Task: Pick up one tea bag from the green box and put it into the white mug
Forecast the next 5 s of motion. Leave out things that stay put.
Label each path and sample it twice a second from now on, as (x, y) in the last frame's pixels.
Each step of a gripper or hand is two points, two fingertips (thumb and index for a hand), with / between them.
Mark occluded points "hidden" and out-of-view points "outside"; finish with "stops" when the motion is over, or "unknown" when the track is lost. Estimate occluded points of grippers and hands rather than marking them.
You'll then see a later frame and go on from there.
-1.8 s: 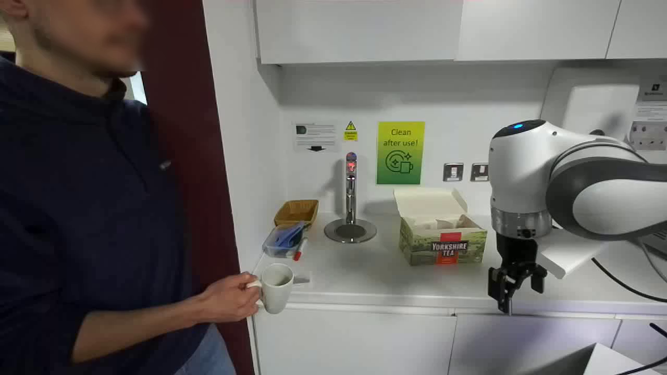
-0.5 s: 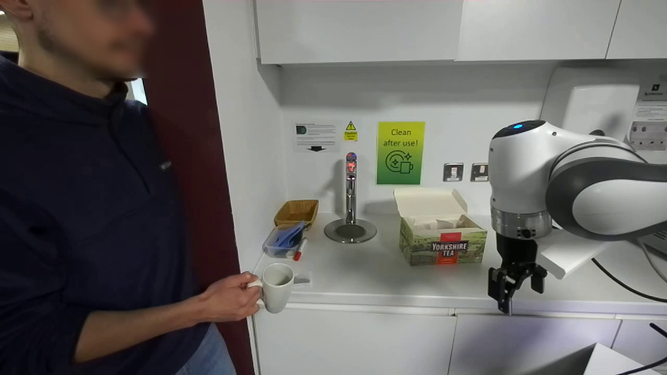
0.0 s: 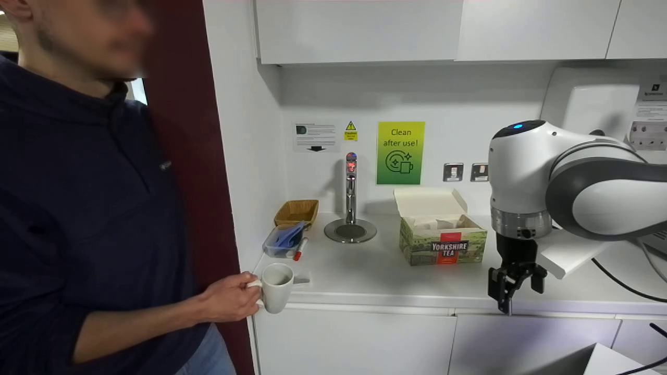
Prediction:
gripper: (535, 291)/(505, 311) (535, 291)/(505, 311) (535, 291)/(505, 311) (535, 291)/(505, 311) (535, 291)/(505, 311) (535, 291)/(505, 311) (535, 290)/(505, 311) (535, 283)/(505, 300) (536, 278)/(505, 293) (535, 263)/(503, 277) (531, 254)/(499, 266)

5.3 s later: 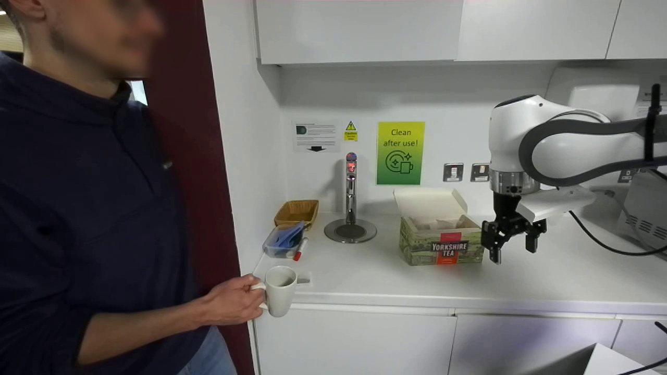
gripper: (529, 251)/(497, 262) (519, 238)/(487, 247) (508, 225)/(476, 233) (498, 212)/(468, 218) (493, 204)/(463, 210) (490, 206)/(460, 211) (489, 207)/(460, 212) (491, 207)/(461, 213) (491, 209)/(461, 214) (488, 210)/(458, 214) (484, 211)/(455, 216)

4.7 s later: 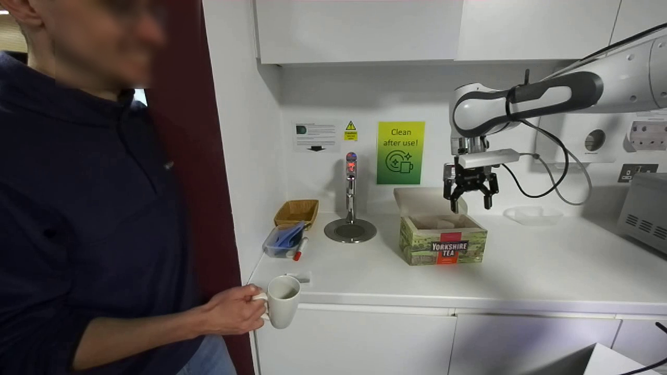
gripper: (487, 209)/(457, 213) (484, 214)/(455, 218) (484, 216)/(455, 220) (481, 215)/(452, 219) (475, 213)/(447, 217) (468, 208)/(441, 211) (465, 213)/(439, 216) (465, 217)/(439, 222) stops

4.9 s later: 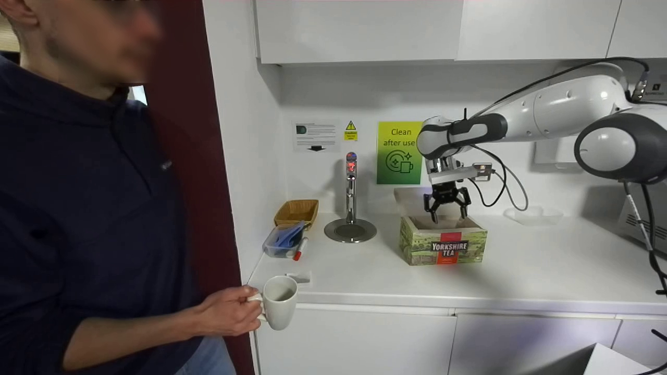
white tea bag: (445, 226) (445, 226) (445, 226) (445, 225) (446, 223) (446, 221) (443, 213) (437, 208) (430, 206) (424, 205) (419, 204)
white mug: (277, 302) (278, 301) (278, 300) (279, 298) (283, 293) (286, 289) (291, 283) stops
human hand: (257, 291)/(262, 304) (258, 289)/(262, 303) (258, 288)/(262, 302) (260, 286)/(264, 300) (263, 282)/(267, 296) (267, 278)/(271, 292) (271, 274)/(276, 287) (271, 277)/(276, 288) stops
gripper: (463, 219)/(438, 223) (462, 219)/(436, 224) (459, 220)/(437, 224) (452, 223)/(443, 224) (445, 218)/(445, 218) (445, 215)/(444, 215) (443, 205)/(442, 205) (439, 200)/(438, 200) (432, 198)/(432, 198) (427, 198)/(426, 198) (421, 196)/(421, 196)

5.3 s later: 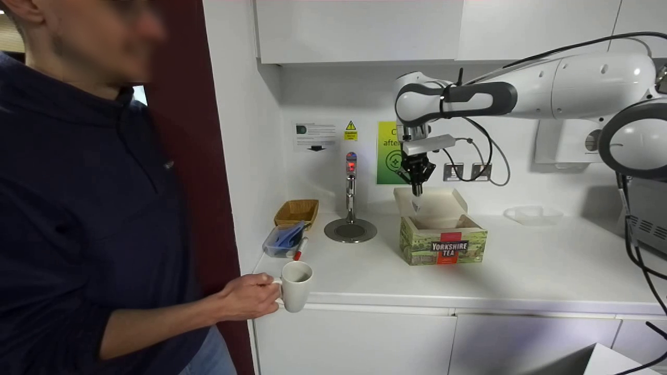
white tea bag: (416, 203) (413, 205) (407, 205) (401, 205) (395, 206) (389, 208) (384, 211) (379, 215) (375, 218) (372, 222) (368, 227)
white mug: (295, 286) (295, 286) (295, 285) (294, 284) (309, 284) (338, 286) (356, 284) (355, 280) (352, 278) (353, 274) (355, 271)
human hand: (273, 278)/(279, 289) (274, 278)/(279, 289) (274, 277)/(279, 287) (273, 276)/(279, 286) (289, 275)/(295, 286) (319, 275)/(325, 286) (337, 273)/(343, 285) (337, 271)/(343, 281) (335, 269)/(341, 279) (336, 265)/(342, 275) (338, 262)/(344, 272)
gripper: (418, 196)/(418, 196) (415, 197)/(414, 198) (408, 198)/(408, 199) (402, 198)/(402, 198) (395, 197)/(395, 198) (390, 200)/(390, 200) (385, 203)/(385, 203) (381, 207)/(380, 207) (377, 210)/(376, 210) (373, 215)/(372, 215) (365, 224)/(365, 224)

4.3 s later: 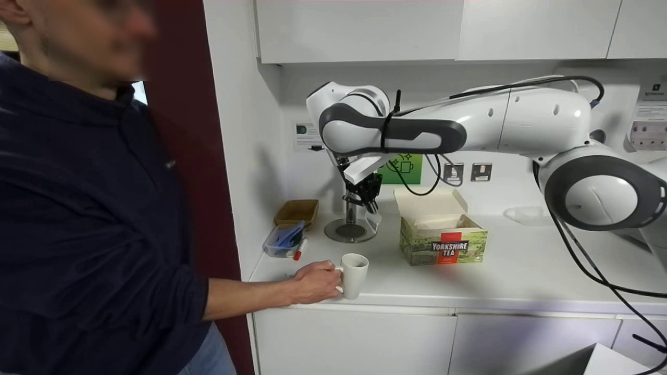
white tea bag: (373, 221) (369, 225) (365, 230) (362, 235) (361, 243) (359, 250) (355, 250) (329, 280) (175, 337) (31, 345) hidden
white mug: (352, 275) (354, 272) (357, 269) (358, 265) (358, 261) (357, 257) (353, 257) (325, 289) (170, 348) (29, 357) hidden
human hand: (335, 266)/(341, 276) (337, 263)/(343, 273) (340, 261)/(346, 270) (343, 258)/(348, 268) (343, 256)/(348, 264) (343, 253)/(348, 261) (338, 253)/(343, 262) (306, 284)/(312, 295) (144, 334)/(142, 349) outside outside
gripper: (374, 213)/(374, 213) (367, 221)/(367, 221) (363, 226)/(363, 227) (364, 226)/(364, 226) (365, 225)/(363, 227) (370, 218)/(356, 232) (375, 210)/(353, 231) (384, 201)/(362, 219) (390, 195)/(368, 212) stops

